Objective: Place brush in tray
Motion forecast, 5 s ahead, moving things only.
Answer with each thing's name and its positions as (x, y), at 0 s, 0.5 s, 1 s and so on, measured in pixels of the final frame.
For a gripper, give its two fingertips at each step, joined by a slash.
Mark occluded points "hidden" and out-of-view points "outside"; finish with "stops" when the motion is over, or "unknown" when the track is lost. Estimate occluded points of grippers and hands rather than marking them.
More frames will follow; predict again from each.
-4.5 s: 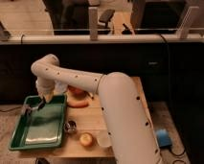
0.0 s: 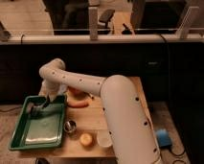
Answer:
robot's right gripper: (50, 103)/(40, 97) (53, 105)/(36, 94) stops

